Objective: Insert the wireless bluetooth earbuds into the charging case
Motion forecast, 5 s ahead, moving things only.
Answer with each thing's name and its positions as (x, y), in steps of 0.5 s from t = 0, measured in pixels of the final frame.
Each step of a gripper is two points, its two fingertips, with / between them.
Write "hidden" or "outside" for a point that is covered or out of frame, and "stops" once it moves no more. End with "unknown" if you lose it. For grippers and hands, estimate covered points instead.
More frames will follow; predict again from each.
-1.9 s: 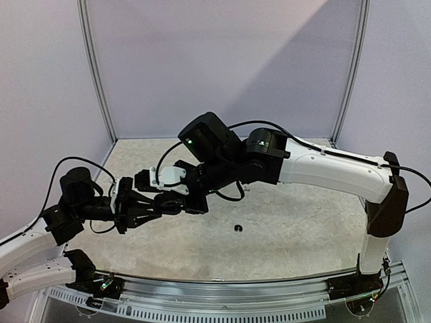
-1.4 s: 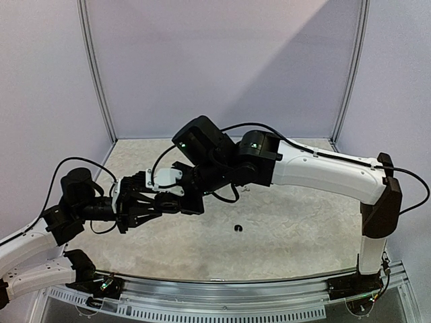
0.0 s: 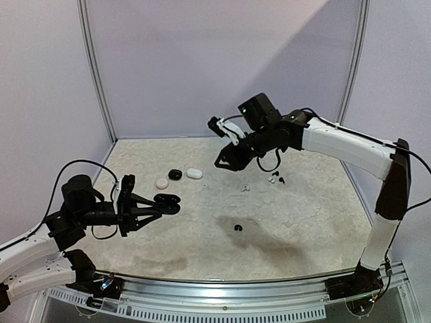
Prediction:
black oval charging case: (167, 205) (166, 205) (167, 206) (167, 207) (167, 207) (167, 207) (166, 209) (165, 212) stops
black clip earbud: (238, 228) (238, 228) (238, 228) (238, 229) (236, 233) (234, 237) (226, 219) (206, 210) (178, 211) hidden hidden
robot's left gripper: (160, 207)/(161, 213) (160, 207)/(160, 214) (160, 208)/(161, 214) (160, 209)/(161, 215) (160, 209)/(161, 215) (160, 209)/(161, 215) (159, 210)/(160, 217) (159, 214)/(159, 222) stops
robot's right gripper: (215, 167)/(220, 161) (234, 217)/(237, 214) (237, 222)/(240, 219) (237, 227)/(240, 224) (236, 231)/(239, 228) (236, 239)/(237, 238) (236, 233)/(237, 233) (209, 202)/(209, 201) (183, 214)/(182, 212) (182, 216)/(182, 214) (179, 218)/(179, 216)

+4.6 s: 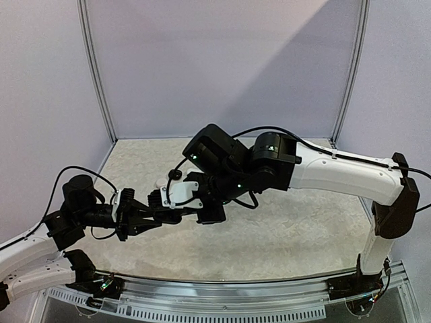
black oval charging case: (168, 215) (168, 214) (168, 213) (168, 212) (167, 211) (167, 210) (167, 210) (166, 210) (182, 196) (231, 192) (252, 206)
robot's left gripper: (161, 215)/(161, 223) (162, 214)/(162, 222) (162, 214)/(162, 221) (161, 211)/(162, 218) (160, 210)/(161, 217) (160, 208)/(160, 216) (160, 207)/(161, 215) (160, 209)/(160, 217) (159, 204)/(160, 218) (153, 186)/(163, 217) (152, 186)/(163, 215)
robot's right gripper: (181, 215)/(181, 214) (179, 218)/(178, 217) (178, 217)/(177, 213) (178, 218)/(177, 208) (180, 179)/(182, 170) (164, 199)/(166, 193) (172, 215)/(174, 194) (170, 219)/(172, 195) (172, 214)/(172, 206) (235, 192)/(239, 190) (252, 214)/(259, 214)

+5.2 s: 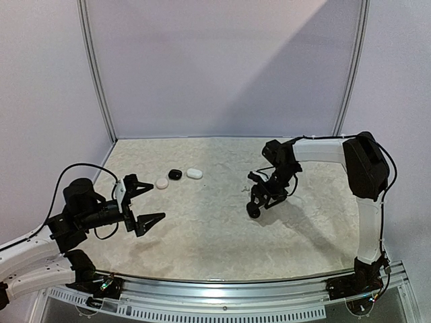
glossy black rounded charging case: (175, 174) (175, 174) (175, 174) (175, 175) (176, 176) (174, 171) (167, 162) (170, 172) (179, 170) (183, 173) (182, 168)
robot's left gripper: (153, 187)/(165, 215) (161, 158)/(172, 185) (172, 149)/(173, 165) (173, 166)/(169, 180) (176, 171)/(173, 182) (177, 175)/(175, 182) (158, 145)/(155, 158) (172, 161)/(170, 177) (176, 158)/(176, 174) (174, 151)/(179, 187) (169, 177)/(173, 198)
robot's right gripper: (252, 209)/(266, 207) (263, 176)/(283, 166) (265, 167)/(285, 157) (260, 168)/(281, 160) (258, 171)/(278, 162) (257, 170)/(278, 162) (242, 131)/(261, 130) (180, 157)/(193, 153) (178, 167)/(184, 165) (183, 171)/(186, 170) (189, 167)/(189, 162)

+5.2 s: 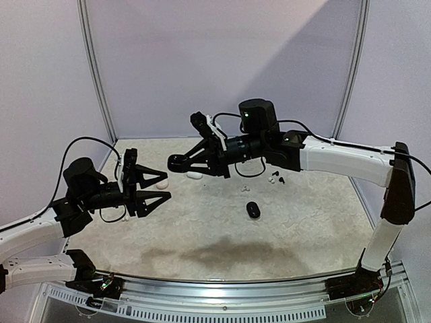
glossy black rounded charging case: (178, 164) (171, 171) (171, 174) (171, 176) (171, 178) (171, 178) (172, 180) (174, 184) (176, 188) stops
robot's left gripper: (166, 175)/(169, 194) (165, 173)/(168, 187) (169, 179)/(170, 186) (171, 178)/(173, 186) (172, 176)/(174, 185) (173, 180)/(174, 186) (172, 181)/(174, 188) (175, 189)/(176, 197) (176, 193)/(177, 199) stops
robot's right gripper: (183, 167)/(183, 161) (176, 175)/(175, 169) (175, 180)/(174, 174) (176, 181)/(175, 175) (175, 182)/(174, 176) (175, 182)/(174, 176) (175, 186)/(175, 168) (173, 180)/(174, 165) (175, 183)/(177, 169) (175, 166)/(178, 152) (256, 123)/(271, 123)

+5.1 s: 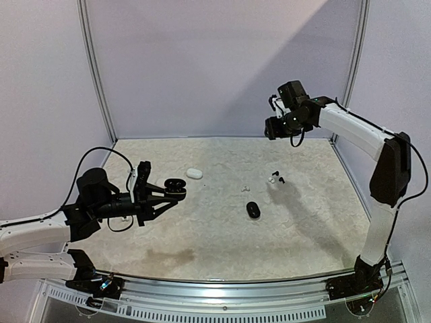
glossy black rounded charging case: (175, 190) (175, 190) (175, 190) (175, 189) (175, 187) (177, 184) (179, 185) (180, 188) (179, 177) (179, 171) (178, 168)
black stem earbud: (281, 180) (281, 180) (282, 180) (282, 180) (274, 175) (230, 144) (210, 143) (206, 143) (198, 147) (189, 155) (181, 162)
robot's left gripper: (175, 195)/(177, 200) (175, 195)/(176, 200) (175, 195)/(177, 200) (175, 195)/(177, 201) (174, 189)/(176, 196) (177, 184)/(179, 192) (180, 185)/(181, 193) (180, 188)/(182, 197) (180, 178)/(182, 186) (179, 173)/(181, 180) (178, 171)/(181, 178)
robot's right gripper: (265, 134)/(279, 132) (282, 173)/(292, 169) (279, 178)/(287, 175) (280, 179)/(283, 178) (278, 176)/(281, 175) (228, 128)/(231, 125) (207, 142)/(209, 138) (205, 139)/(207, 134) (197, 148)/(199, 143) (182, 161)/(184, 156) (180, 162)/(183, 157)

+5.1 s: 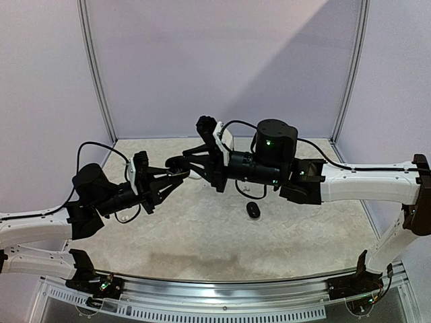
glossy black rounded charging case: (178, 168) (177, 164) (176, 160) (176, 159) (175, 159) (175, 158) (175, 158) (176, 160) (178, 165) (182, 172) (182, 172)
robot's left gripper: (178, 171)/(181, 178) (177, 167)/(180, 173) (177, 164)/(180, 170) (177, 164)/(180, 170) (177, 164)/(180, 170) (176, 163)/(180, 169) (176, 163)/(179, 168) (176, 162)/(179, 168) (179, 167)/(181, 173) (182, 174)/(184, 182) (182, 171)/(184, 180)
robot's right gripper: (180, 161)/(183, 156) (180, 157)/(182, 152) (180, 155)/(183, 150) (179, 157)/(182, 151) (178, 160)/(182, 153) (175, 156)/(180, 148) (174, 157)/(181, 145) (170, 148)/(181, 129) (188, 163)/(196, 135) (187, 181)/(192, 151) (187, 179)/(192, 152)

